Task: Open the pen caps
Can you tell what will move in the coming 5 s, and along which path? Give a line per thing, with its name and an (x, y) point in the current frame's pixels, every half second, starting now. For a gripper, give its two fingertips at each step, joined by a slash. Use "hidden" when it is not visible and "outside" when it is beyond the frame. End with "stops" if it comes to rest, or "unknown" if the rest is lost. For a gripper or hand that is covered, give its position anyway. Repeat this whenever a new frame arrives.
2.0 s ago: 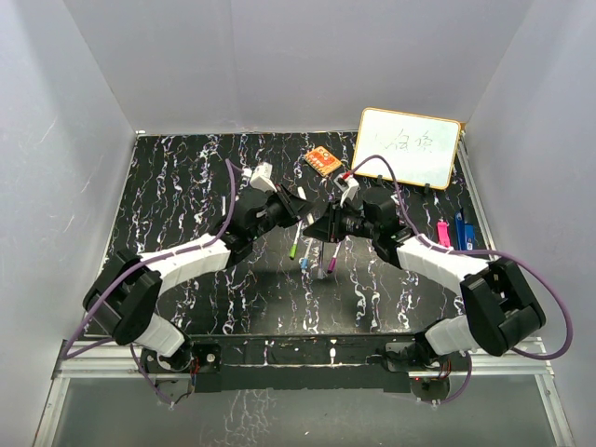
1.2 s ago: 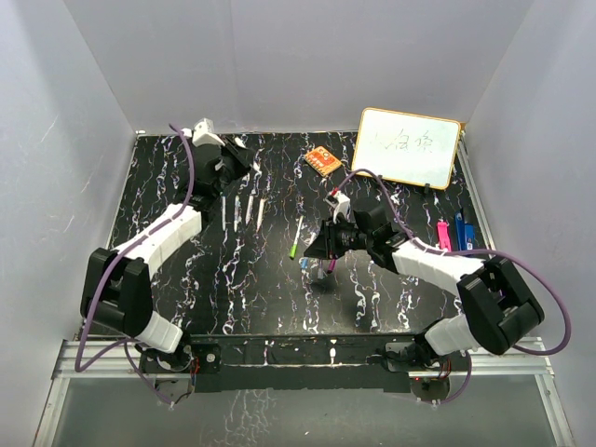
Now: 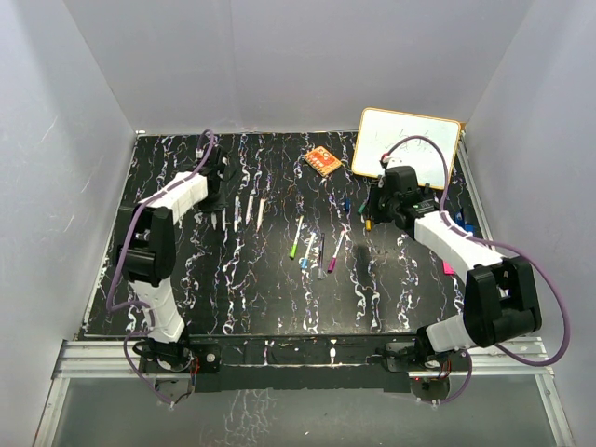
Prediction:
white pen with green tip: (297, 235) (297, 235) (297, 235) (297, 235) (297, 235) (297, 235) (297, 235) (297, 235) (297, 235) (302, 229) (315, 212)
lime green pen cap: (292, 251) (292, 251) (292, 251) (292, 251) (292, 251) (292, 251) (292, 251) (292, 251) (292, 250) (298, 245) (313, 231)
robot's left gripper: (212, 212)/(215, 212) (207, 219)/(209, 218) (207, 219)/(212, 219) (202, 219)/(207, 218) (192, 188)/(202, 186) (248, 199)/(260, 199) (281, 224)/(293, 226) (288, 231)/(300, 234) (291, 235)/(301, 237) (295, 236)/(296, 236) (311, 198)/(312, 198)
robot's right gripper: (365, 211)/(369, 211) (368, 214)/(373, 214) (372, 225)/(377, 226) (377, 228)/(381, 228) (376, 231)/(384, 232) (371, 227)/(387, 230) (363, 199)/(384, 201) (360, 199)/(380, 200) (360, 198)/(380, 199) (358, 202)/(376, 203) (333, 223)/(349, 222)

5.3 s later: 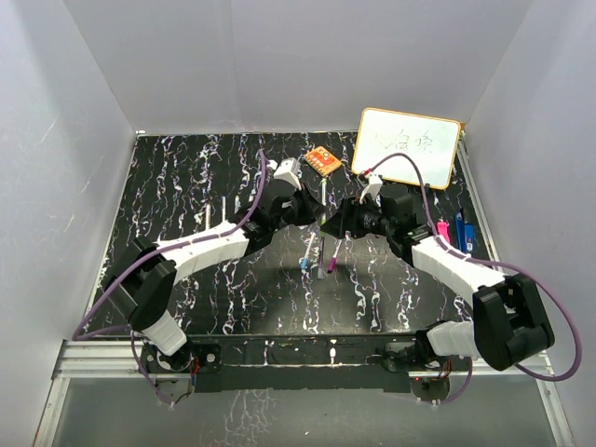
white pen with green tip: (323, 200) (331, 199) (329, 199) (327, 200) (324, 202) (319, 202) (254, 171) (269, 200) (270, 208) (270, 212) (270, 213)
robot's left gripper: (324, 208)/(325, 208) (331, 207)/(332, 207) (330, 207)/(332, 206) (330, 208)/(335, 207) (331, 207)/(332, 207) (323, 207)/(324, 206) (257, 169)/(258, 169) (271, 198)/(273, 197) (271, 209)/(273, 209) (271, 213)/(273, 213) (269, 214)/(273, 214)
robot's right gripper: (321, 226)/(336, 224) (319, 224)/(329, 223) (320, 225)/(323, 224) (319, 226)/(322, 225) (316, 229)/(319, 228) (314, 230)/(317, 229) (317, 245)/(320, 244) (345, 206)/(349, 206) (358, 209)/(363, 209) (364, 220)/(368, 221) (362, 227)/(367, 227)

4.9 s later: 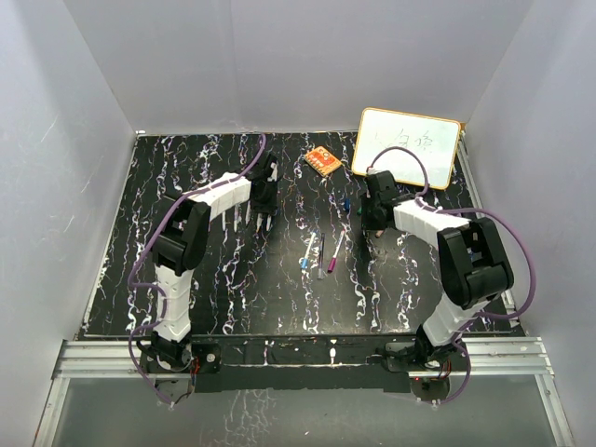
white pen with blue tip: (308, 249) (308, 249) (308, 249) (308, 249) (308, 249) (308, 249) (308, 244) (308, 227) (317, 209) (321, 208) (327, 201)
light blue pen cap: (304, 264) (304, 264) (304, 264) (304, 264) (304, 264) (304, 264) (304, 259) (304, 243) (316, 227) (322, 227) (329, 218)
robot's left gripper: (270, 214)/(272, 214) (266, 213)/(272, 213) (273, 185)/(281, 186) (299, 229)/(307, 231) (305, 243)/(315, 247) (303, 248)/(313, 253) (305, 247)/(308, 249) (299, 242)/(302, 242) (316, 208)/(319, 208) (321, 208)/(323, 207) (327, 204)/(328, 204)
robot's right gripper: (363, 227)/(367, 227) (360, 227)/(364, 227) (357, 227)/(364, 227) (354, 214)/(367, 214) (352, 194)/(369, 194) (353, 192)/(371, 192) (354, 194)/(371, 194) (351, 205)/(368, 204) (335, 223)/(349, 222) (326, 224)/(338, 223) (324, 225)/(334, 224)

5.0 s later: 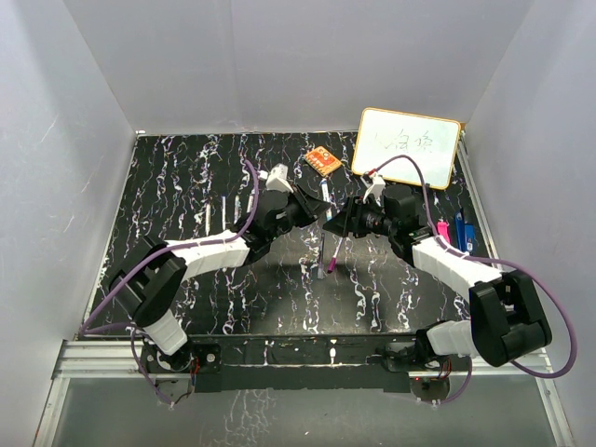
white pen with blue tip: (327, 200) (331, 200) (332, 200) (328, 201) (326, 202) (324, 203) (291, 170) (260, 155) (253, 176) (249, 198) (252, 209)
robot's left gripper: (327, 205)/(329, 204) (331, 203)/(332, 202) (332, 203)/(334, 202) (334, 204)/(338, 202) (336, 207)/(340, 205) (333, 205)/(334, 204) (310, 181)/(312, 180) (264, 153)/(266, 152) (261, 181)/(264, 181) (254, 209)/(257, 208) (257, 217)/(259, 217)
robot's right gripper: (324, 225)/(334, 224) (324, 225)/(329, 224) (324, 225)/(327, 225) (323, 226)/(326, 225) (322, 230)/(325, 229) (320, 230)/(323, 230) (312, 225)/(315, 223) (323, 234)/(326, 233) (345, 217)/(350, 217) (346, 219)/(351, 218) (348, 222)/(353, 221)

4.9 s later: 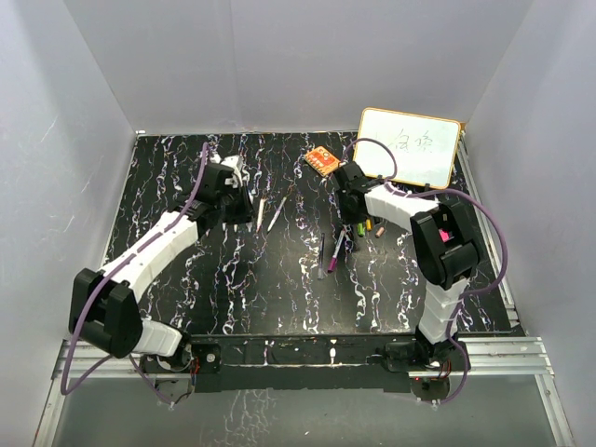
white pen with blue tip: (248, 208) (263, 211) (278, 214) (282, 218) (283, 222) stops
dark purple pen: (321, 253) (321, 253) (321, 253) (321, 253) (321, 253) (321, 253) (321, 253) (320, 253) (316, 253) (310, 232) (304, 214)
clear pen cap: (320, 272) (320, 272) (320, 272) (320, 272) (320, 272) (320, 272) (320, 272) (320, 272) (321, 270) (316, 250) (311, 234)
robot's left gripper: (254, 216)/(256, 215) (261, 220)/(264, 220) (277, 221)/(280, 221) (285, 231)/(288, 232) (281, 227)/(284, 228) (277, 226)/(283, 227) (277, 215)/(283, 217) (270, 197)/(278, 198) (259, 204)/(268, 205) (270, 211)/(281, 211) (293, 208)/(303, 209)
robot's right gripper: (348, 223)/(352, 222) (349, 223)/(354, 222) (347, 222)/(355, 221) (348, 199)/(360, 198) (338, 211)/(351, 210) (324, 223)/(337, 221) (315, 243)/(328, 240) (311, 254)/(323, 251) (314, 253)/(317, 252) (305, 230)/(309, 230) (305, 223)/(309, 222)

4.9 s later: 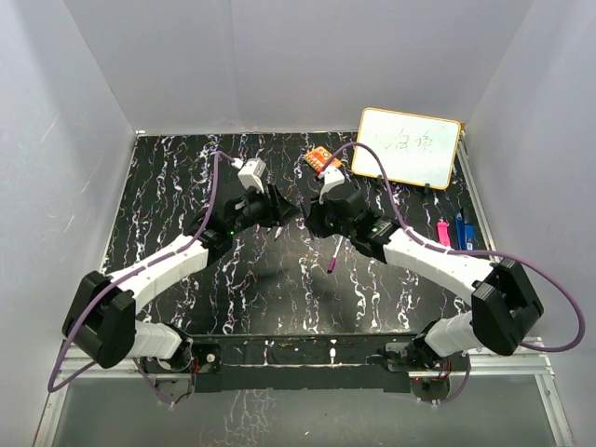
dark purple pen: (304, 214) (304, 214) (304, 213) (301, 211) (299, 208) (296, 206) (293, 204) (281, 192) (260, 171) (240, 169) (236, 190)
clear pen cap: (311, 234) (310, 233) (309, 233) hidden hidden hidden (300, 220) hidden hidden hidden hidden
robot's left gripper: (289, 208)/(299, 209) (299, 209)/(308, 210) (306, 208)/(312, 208) (309, 211)/(310, 210) (304, 207)/(305, 207) (305, 203)/(307, 203) (303, 202)/(304, 201) (287, 197)/(288, 197) (239, 146)/(240, 145) (244, 161)/(246, 160) (240, 192)/(241, 192)
robot's right gripper: (305, 222)/(309, 221) (305, 219)/(308, 218) (302, 219)/(305, 218) (298, 222)/(309, 217) (295, 227)/(312, 219) (297, 231)/(306, 226) (300, 230)/(303, 228) (289, 228)/(292, 226) (303, 250)/(305, 248) (337, 225)/(340, 224) (361, 224)/(365, 224)

